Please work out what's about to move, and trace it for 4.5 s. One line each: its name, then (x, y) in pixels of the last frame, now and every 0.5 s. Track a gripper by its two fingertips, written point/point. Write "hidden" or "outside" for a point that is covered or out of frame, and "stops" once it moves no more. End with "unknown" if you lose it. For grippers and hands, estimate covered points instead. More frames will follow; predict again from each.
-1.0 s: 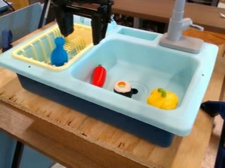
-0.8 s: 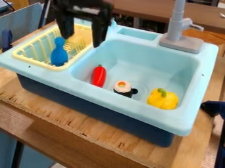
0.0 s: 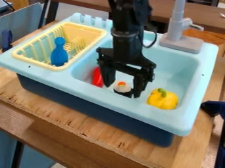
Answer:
toy sushi roll: (123, 90) (123, 90) (123, 90) (122, 90) (125, 85) (137, 77) (147, 79) (158, 80) (164, 81) (165, 81)
black robot gripper: (108, 86)/(136, 97) (99, 85)/(129, 98) (106, 88)/(134, 96) (108, 90)/(134, 98) (115, 88)/(134, 93) (129, 80)/(145, 84) (138, 81)/(155, 87) (147, 83)/(166, 90) (149, 76)/(172, 83) (142, 61)/(173, 64)

